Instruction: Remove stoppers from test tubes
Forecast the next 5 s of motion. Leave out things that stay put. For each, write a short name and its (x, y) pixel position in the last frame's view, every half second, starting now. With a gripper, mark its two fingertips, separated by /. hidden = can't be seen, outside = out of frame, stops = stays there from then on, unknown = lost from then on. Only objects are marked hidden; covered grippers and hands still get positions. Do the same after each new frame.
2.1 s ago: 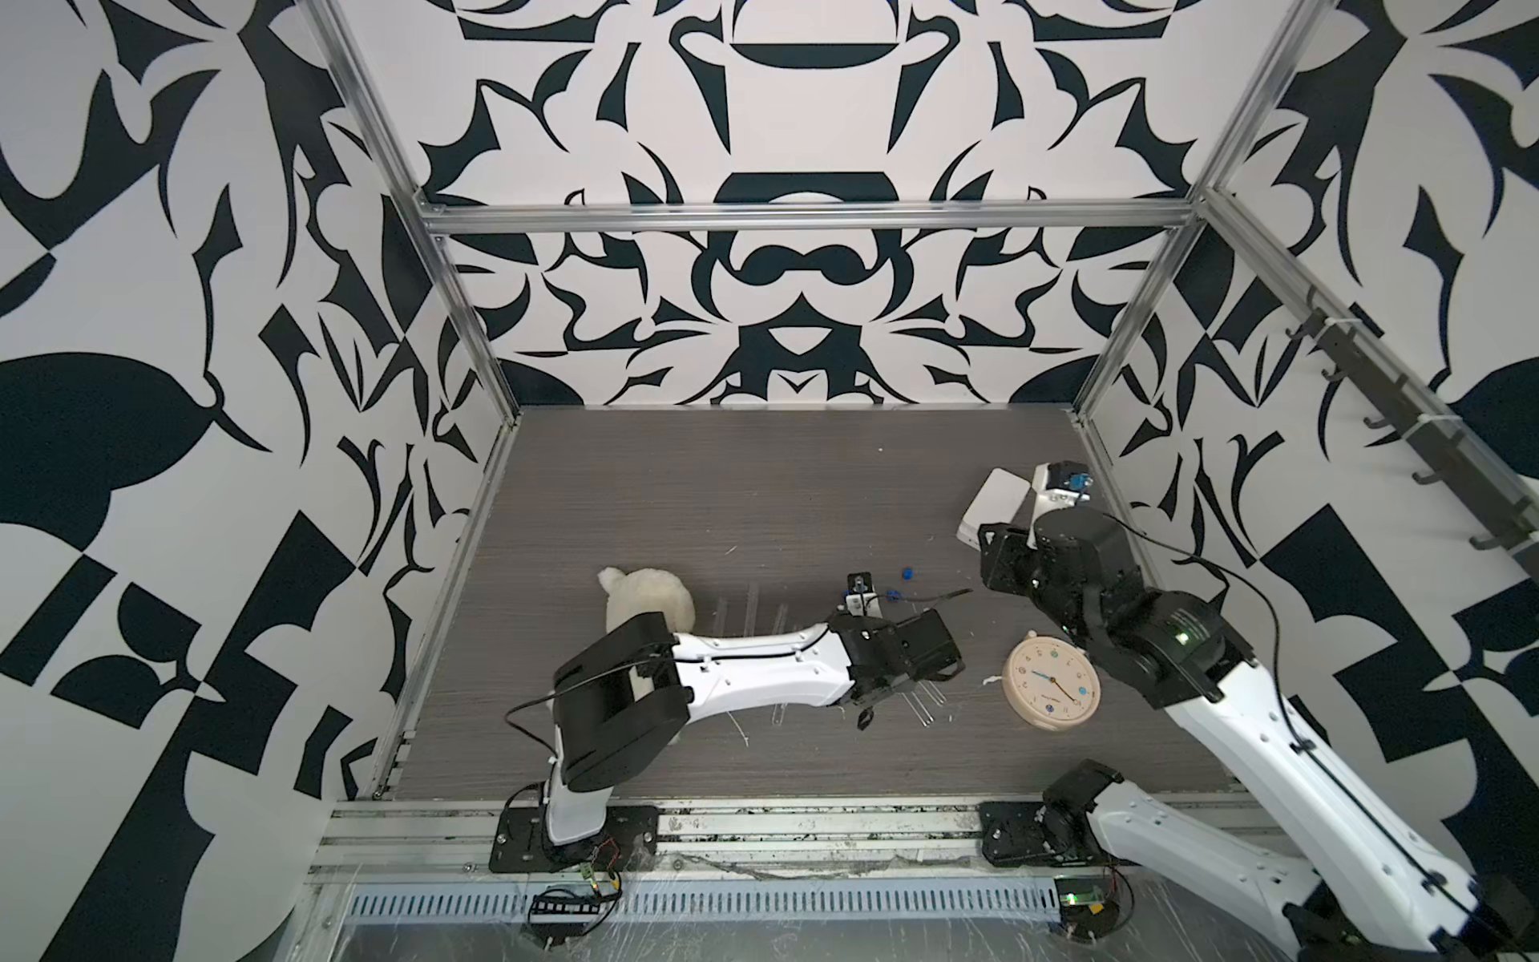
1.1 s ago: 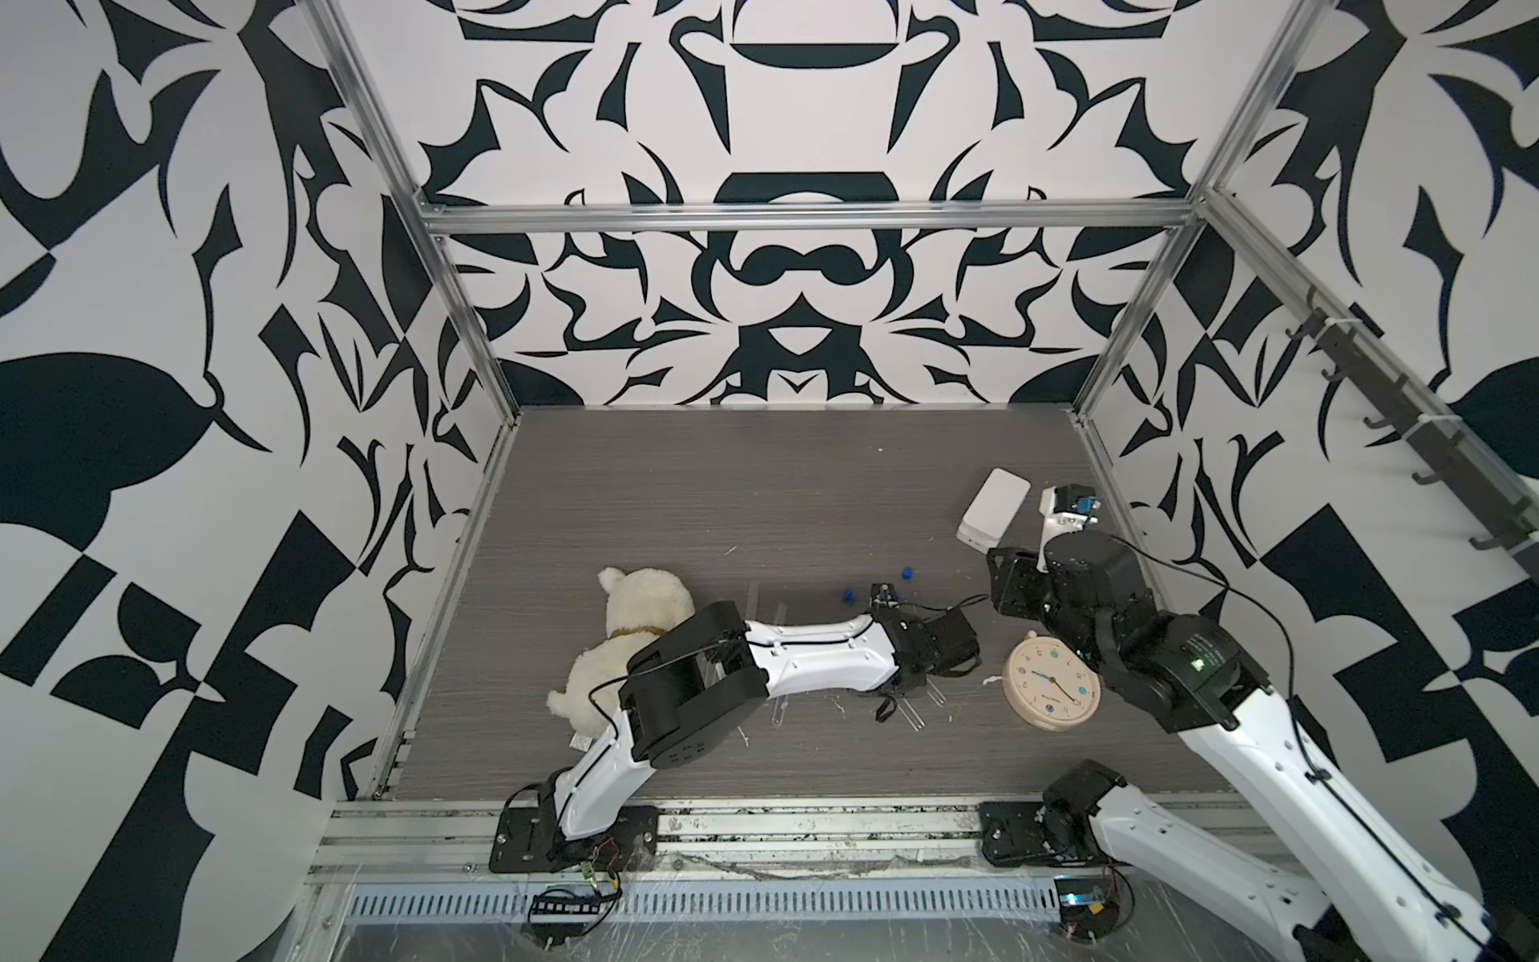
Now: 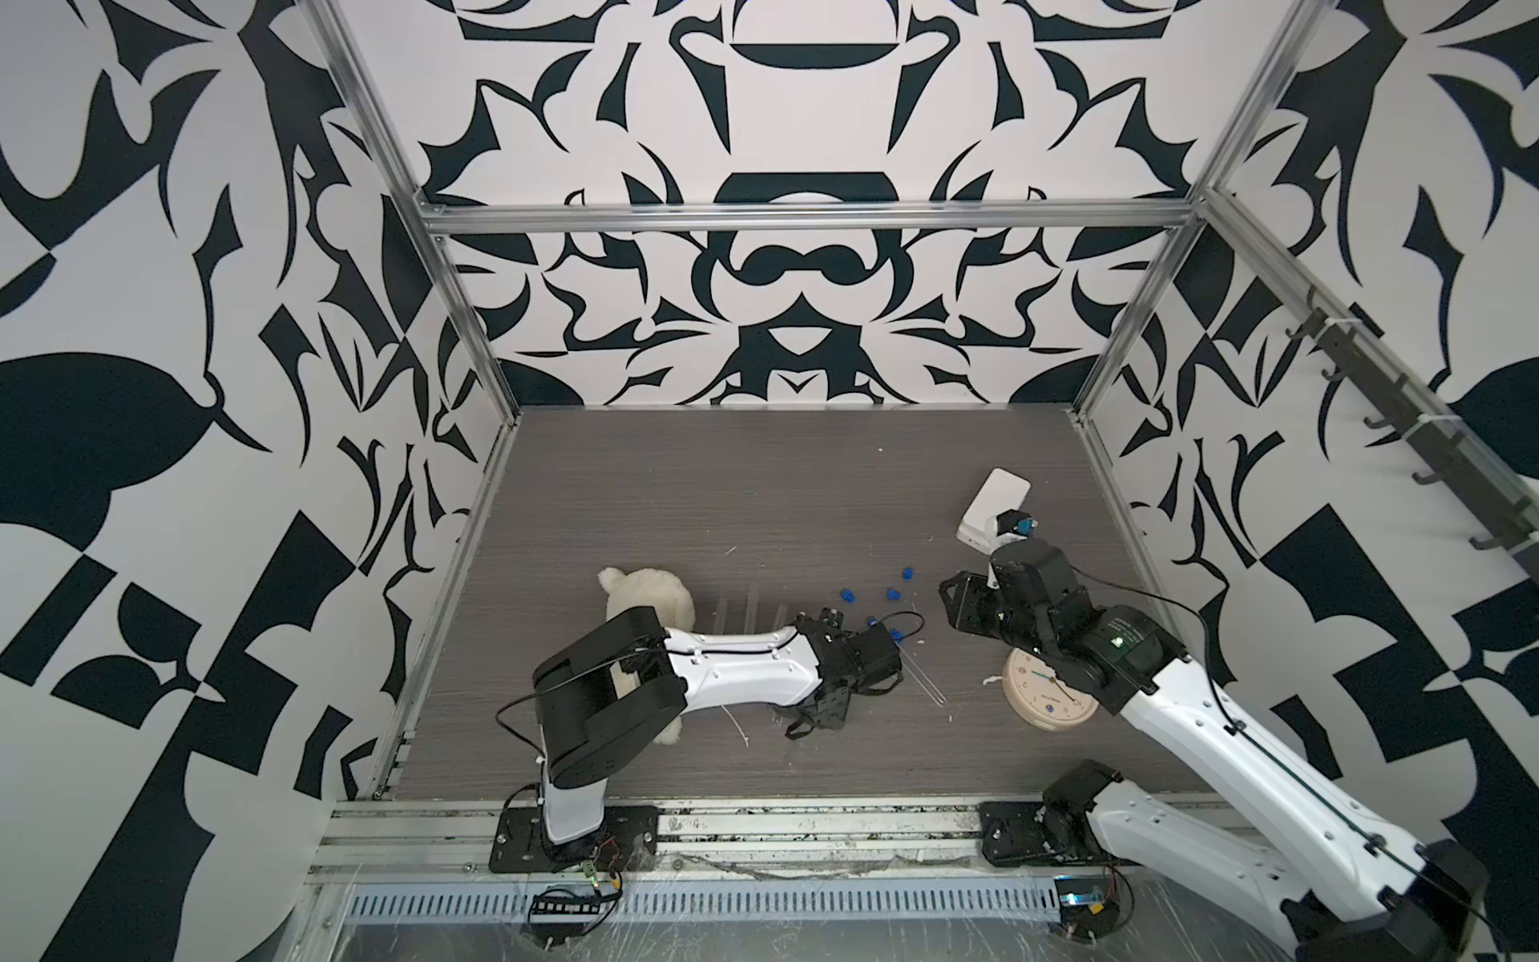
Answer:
blue stopper: hidden hidden (844, 604) (861, 599) (871, 595) (877, 592) (873, 584) hidden hidden hidden hidden
left gripper: (851, 681)/(837, 685) (845, 676)/(835, 681) (844, 642)/(834, 639) (850, 635)/(841, 630) (857, 631)/(848, 626) stops
right gripper: (940, 582)/(947, 604) (936, 580)/(943, 602) (919, 573)/(926, 593) (887, 554)/(896, 575) (867, 559)/(875, 582) (867, 562)/(873, 586) stops

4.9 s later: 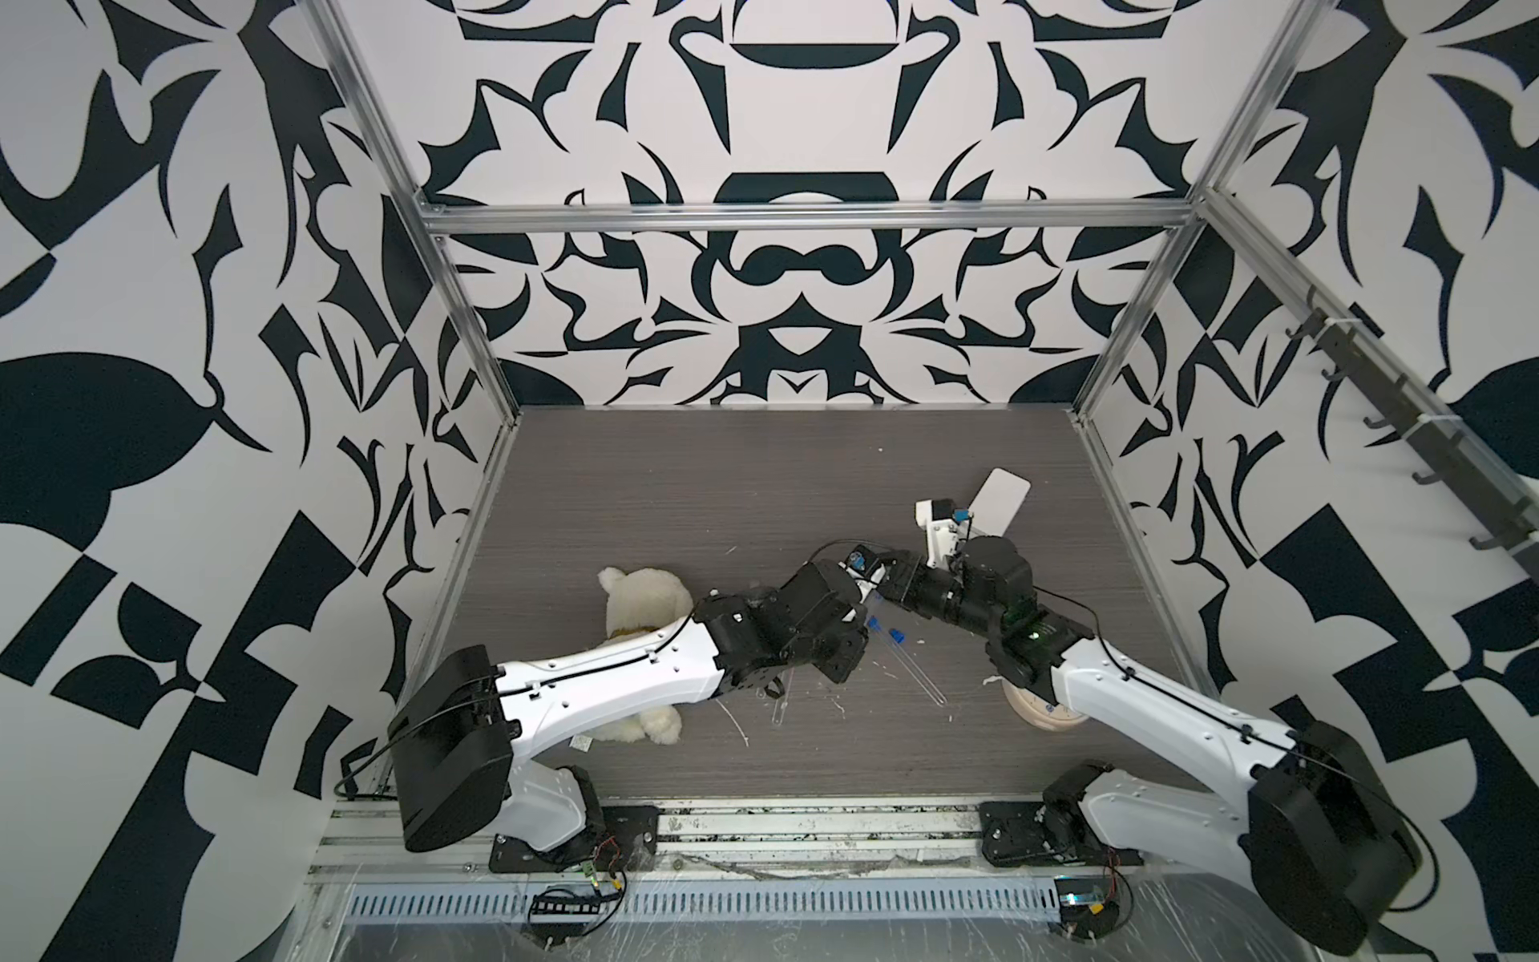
clear test tube: (861, 616) (861, 616) (856, 613) (856, 613) (856, 613) hidden (813, 683) stops
left gripper: (863, 620)/(854, 616) (863, 620)/(854, 616) (861, 618)/(851, 613) (861, 618)/(851, 613) (861, 618)/(851, 613) (852, 618)/(842, 613) (839, 647)/(830, 642) (826, 668)/(817, 665) (824, 671)/(807, 669) (825, 658)/(806, 653) (819, 650)/(800, 646)
right gripper: (870, 572)/(875, 584) (870, 572)/(875, 582) (866, 570)/(870, 580) (868, 575)/(873, 584) (868, 572)/(873, 582) (875, 544)/(878, 553) (894, 539)/(896, 548) (902, 554)/(904, 564) (892, 571)/(897, 579) (876, 573)/(883, 582) (869, 569)/(880, 580)

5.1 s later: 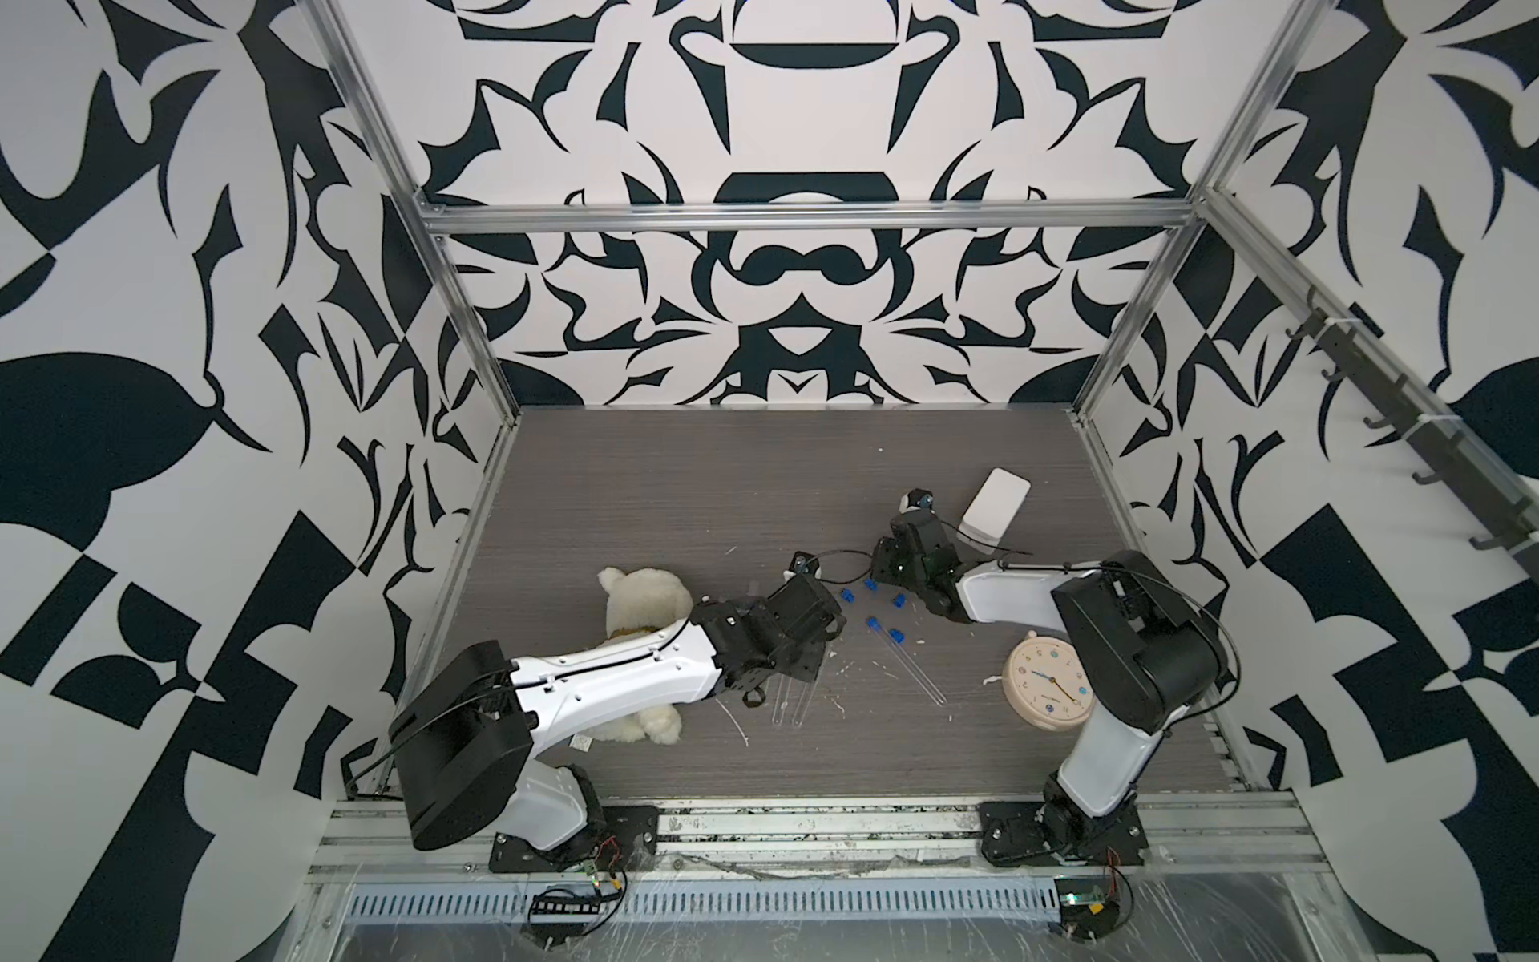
blue stopper: (868, 584) hidden (856, 601) (854, 609) (854, 617) hidden hidden hidden hidden hidden hidden
left gripper: (818, 649)/(798, 645) (880, 631)/(861, 635) (979, 642)/(959, 651) (995, 648)/(976, 658) (980, 653)/(961, 663) (949, 660)/(930, 670) (916, 673)/(896, 683) (904, 678)/(885, 688) (901, 678)/(888, 687) (897, 675)/(887, 679) (884, 656)/(875, 657)
right gripper: (868, 568)/(880, 580) (916, 525)/(922, 548) (1023, 540)/(1015, 578) (1054, 559)/(1041, 602) (1056, 565)/(1044, 608) (1042, 565)/(1032, 607) (1021, 563)/(1014, 602) (1010, 560)/(1003, 599) stops

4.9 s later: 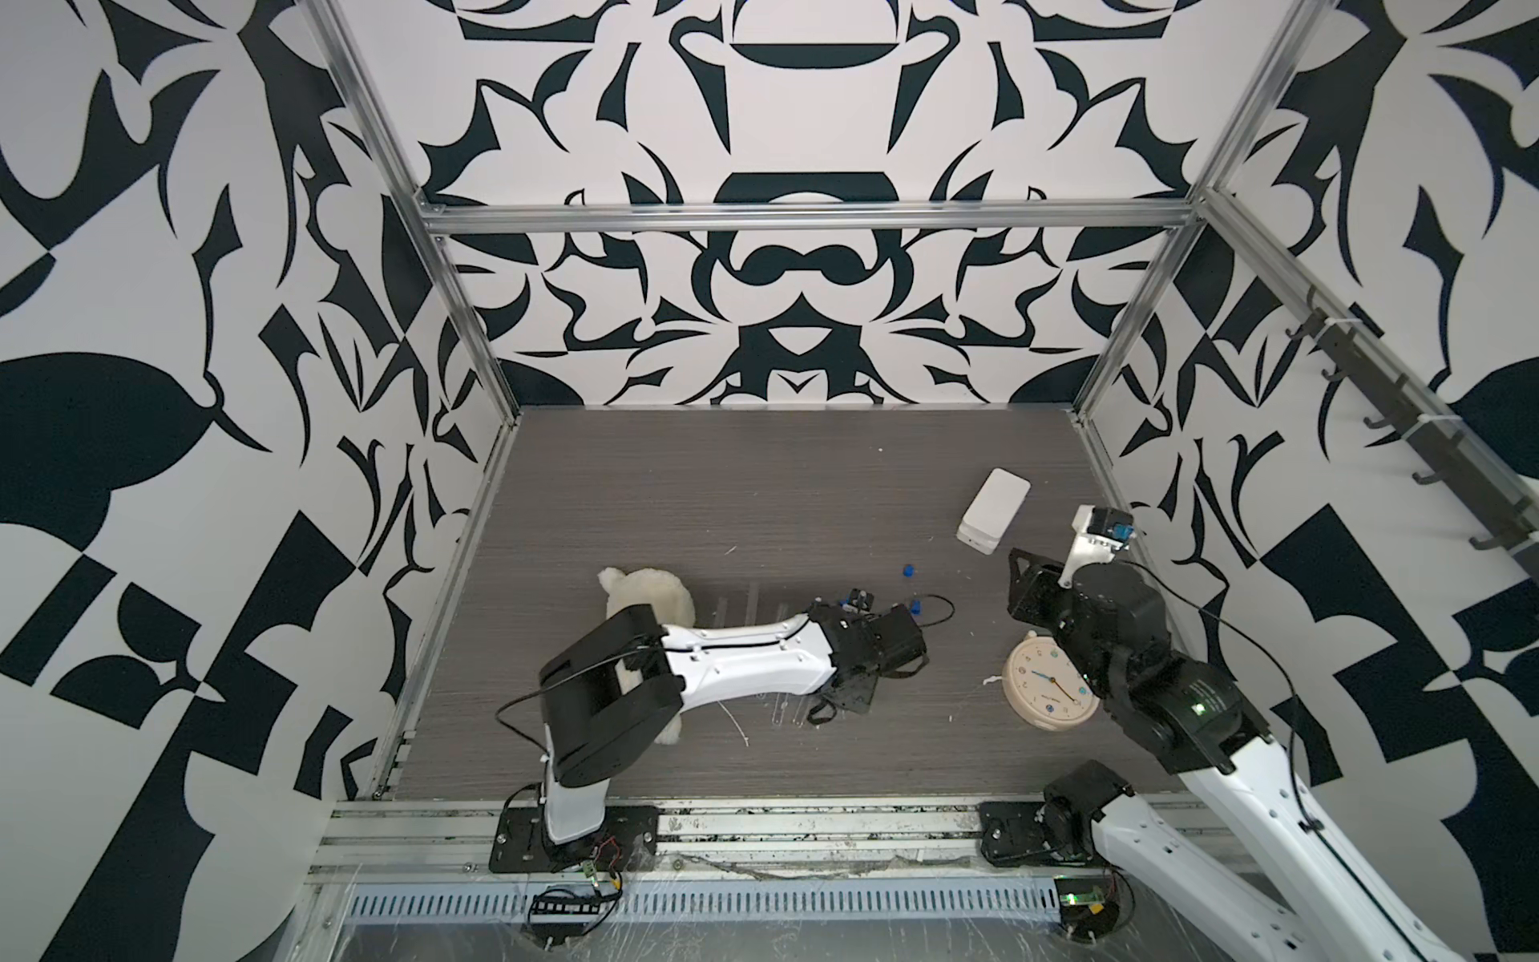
left gripper: (887, 661)/(878, 664) (873, 635)/(863, 630) (865, 633)/(855, 629) stops
right gripper: (1012, 553)/(1010, 592) (971, 544)/(981, 577) (909, 540)/(918, 566) (863, 546)/(873, 568) (849, 551)/(861, 575) (851, 551)/(865, 577) (855, 555)/(868, 579) (860, 559)/(870, 580) stops

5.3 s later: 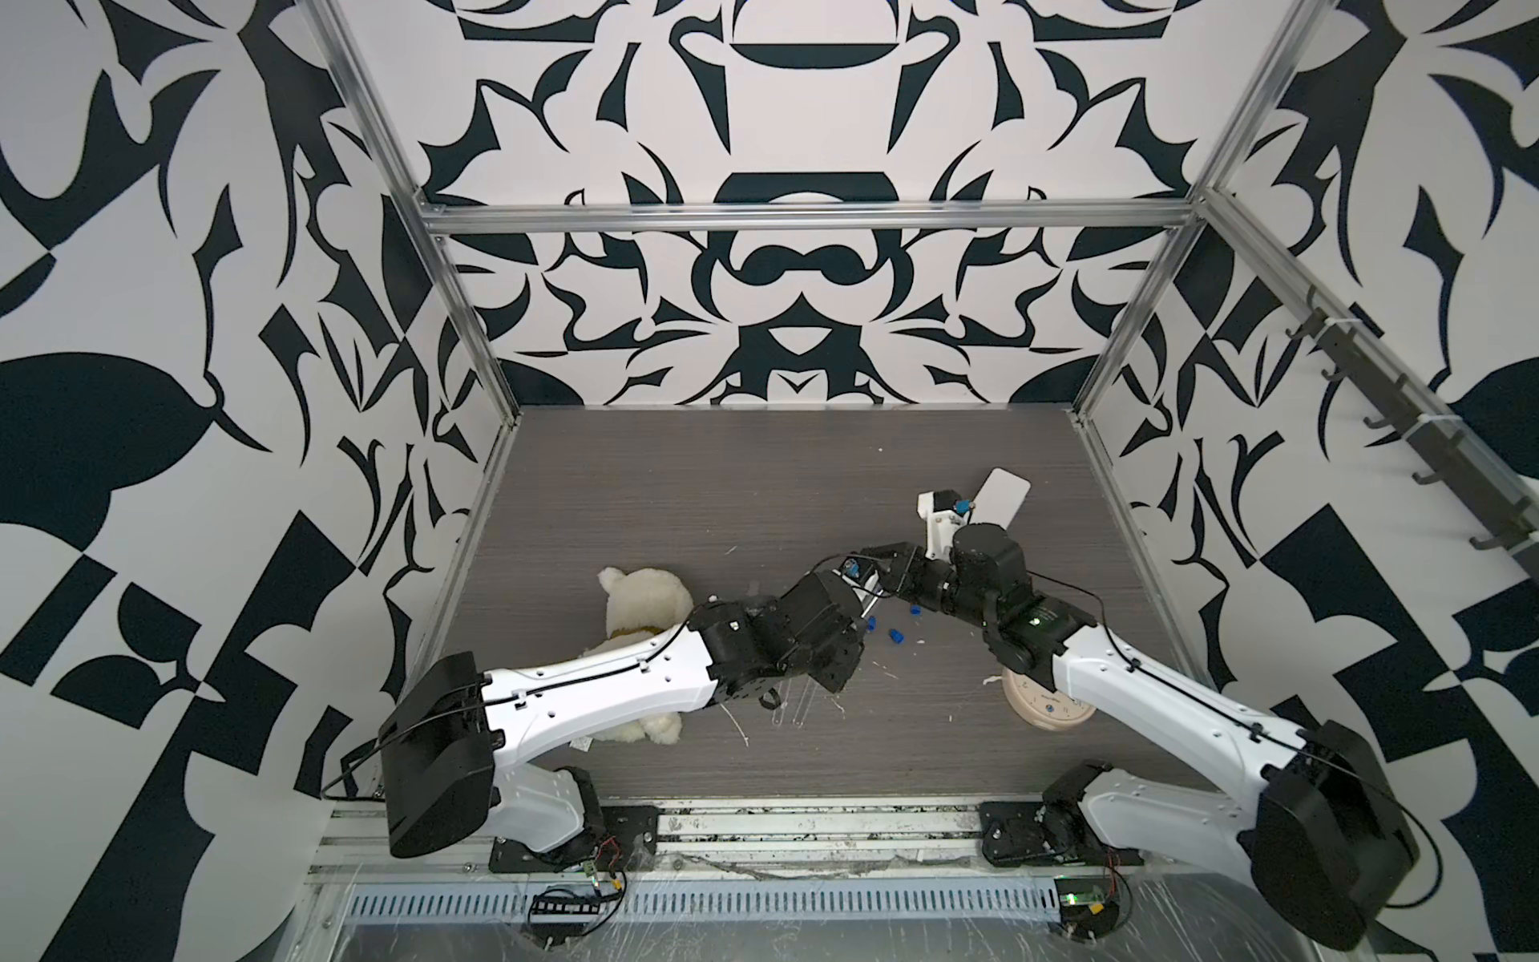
clear test tube: (858, 613) (851, 611) (844, 609) hidden hidden hidden hidden hidden (738, 647) stops
left gripper: (861, 623)/(851, 618) (854, 620)/(844, 616) (847, 619)/(837, 614) (828, 618)/(818, 614) (800, 618)/(791, 615) (776, 622)/(766, 620) (754, 633)/(745, 630) (750, 627)/(730, 625) (702, 588)/(668, 598) (595, 555)/(513, 610) (598, 550)/(518, 592)
right gripper: (866, 565)/(870, 575) (863, 556)/(868, 565) (862, 554)/(866, 563) (877, 555)/(881, 565) (903, 558)/(906, 570) (919, 564)/(922, 577) (921, 573)/(925, 589) (935, 573)/(942, 599) (975, 568)/(989, 597) (996, 576)/(1038, 578) (987, 570)/(1035, 570)

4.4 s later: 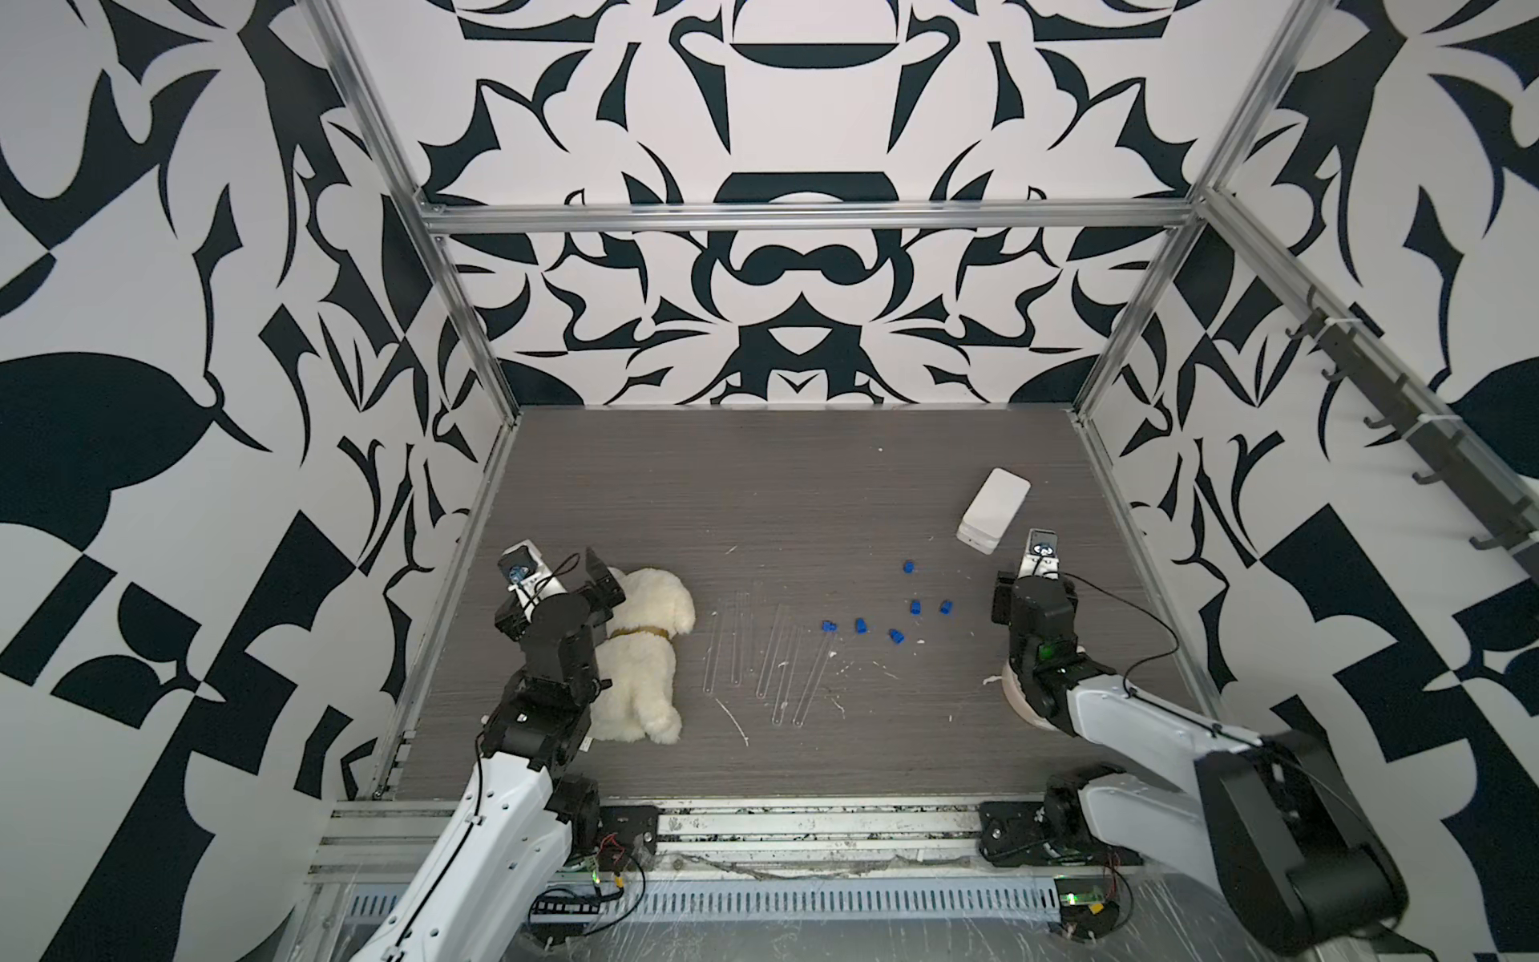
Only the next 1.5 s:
left gripper: (594, 556)/(512, 613) (597, 551)/(517, 595) (601, 547)/(523, 577) (604, 544)/(527, 563)
right gripper: (998, 577)/(1039, 580) (988, 571)/(1035, 572) (979, 565)/(1032, 564) (971, 560)/(1029, 558)

